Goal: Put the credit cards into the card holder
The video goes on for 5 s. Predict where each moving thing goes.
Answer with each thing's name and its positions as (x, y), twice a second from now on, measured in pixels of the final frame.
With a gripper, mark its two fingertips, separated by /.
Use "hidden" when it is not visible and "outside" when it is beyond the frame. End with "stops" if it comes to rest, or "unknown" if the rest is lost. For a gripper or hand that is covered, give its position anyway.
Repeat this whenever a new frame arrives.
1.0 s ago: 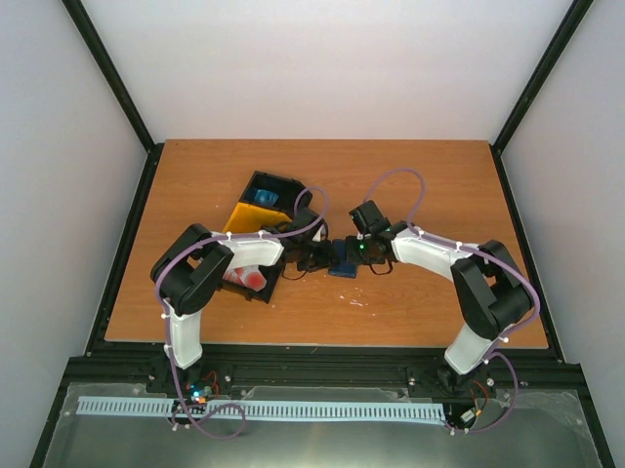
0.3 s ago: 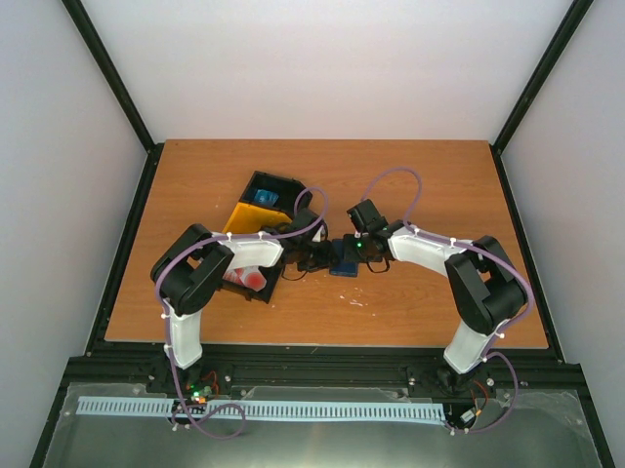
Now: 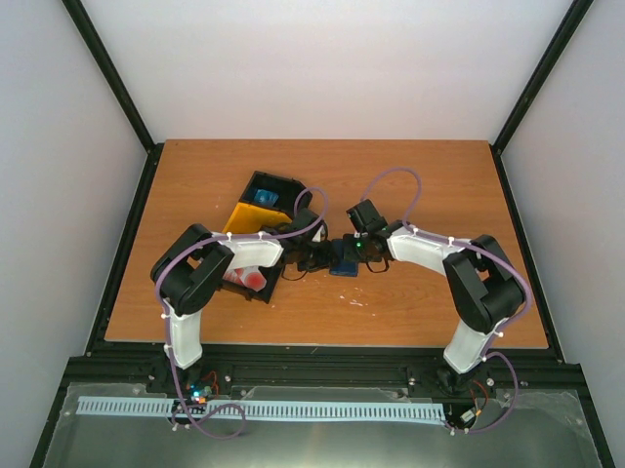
robot's left gripper: (329, 266)/(338, 264) (330, 266)/(338, 264) (330, 266)/(338, 264) (330, 266)/(337, 264) (330, 265)/(337, 263) (330, 265)/(337, 263) (330, 265)/(337, 263) (318, 270)/(332, 267) (284, 231)/(316, 228) (198, 221)/(227, 222) (160, 236)/(188, 237)
robot's right gripper: (349, 253)/(349, 253) (348, 252)/(348, 252) (345, 250)/(346, 250) (343, 250)/(343, 250) (343, 251)/(343, 251) (343, 252)/(343, 252) (339, 252)/(339, 252) (345, 247)/(357, 250) (391, 231)/(422, 235) (457, 246)/(499, 253) (475, 262)/(517, 270)

